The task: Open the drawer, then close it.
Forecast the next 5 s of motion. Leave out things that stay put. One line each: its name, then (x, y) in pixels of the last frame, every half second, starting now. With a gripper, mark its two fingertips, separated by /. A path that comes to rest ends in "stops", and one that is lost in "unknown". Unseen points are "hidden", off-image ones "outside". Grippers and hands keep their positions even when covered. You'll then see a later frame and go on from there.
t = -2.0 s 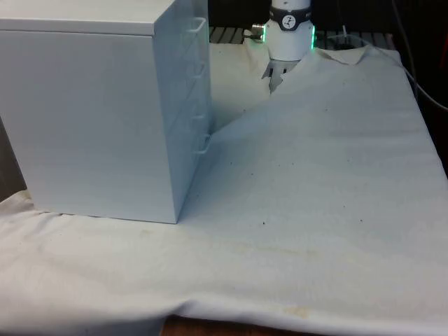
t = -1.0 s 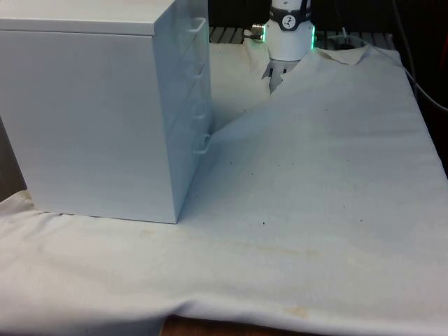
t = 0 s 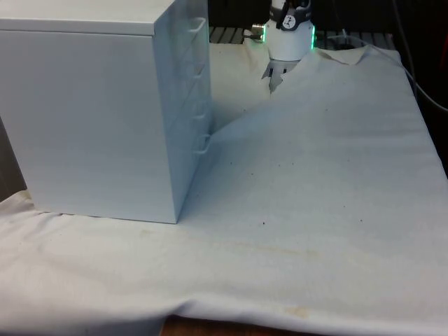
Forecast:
white drawer with handle: (119, 34) (119, 34) (119, 34) (123, 34) (140, 35) (148, 35) (157, 36) (172, 36) (189, 37) (204, 38) (219, 39)
black robot gripper: (278, 28)/(226, 0) (267, 37)/(215, 10) (255, 46)/(206, 19) (241, 50)/(201, 27) (223, 47)/(213, 38) (230, 46)/(222, 39) (236, 45)/(230, 40) (251, 45)/(244, 40) (267, 46)/(261, 41) (282, 47)/(276, 41) (295, 48)/(290, 42)

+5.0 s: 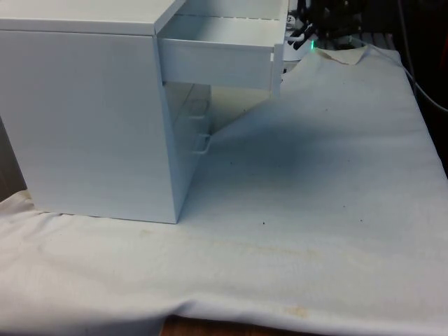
white drawer with handle: (219, 39) (230, 39) (230, 44) (228, 49) (227, 57) (227, 57) (227, 57) (227, 57) (227, 57) (227, 57) (219, 51)
black robot gripper: (295, 48)/(290, 42) (306, 48)/(300, 41) (315, 53)/(298, 35) (333, 58)/(301, 20) (351, 61)/(317, 10) (360, 67)/(325, 19) (357, 67)/(330, 24) (340, 58)/(332, 45) (319, 66)/(316, 60) (299, 67)/(297, 61) (287, 54)/(284, 49)

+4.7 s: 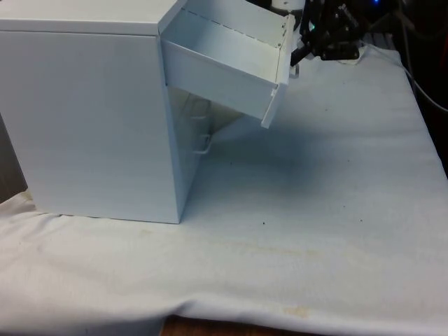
white drawer with handle: (226, 56) (214, 47) (203, 39) (184, 36) (161, 35) (138, 34) (125, 34) stops
black robot gripper: (292, 64)/(289, 59) (283, 48)/(281, 42) (275, 31)/(272, 26) (256, 17)/(254, 12) (233, 14)/(230, 9) (209, 13)/(206, 8) (194, 13)/(192, 8) (200, 11)/(197, 6) (211, 9)/(207, 3) (240, 17)/(229, 1) (256, 29)/(232, 0)

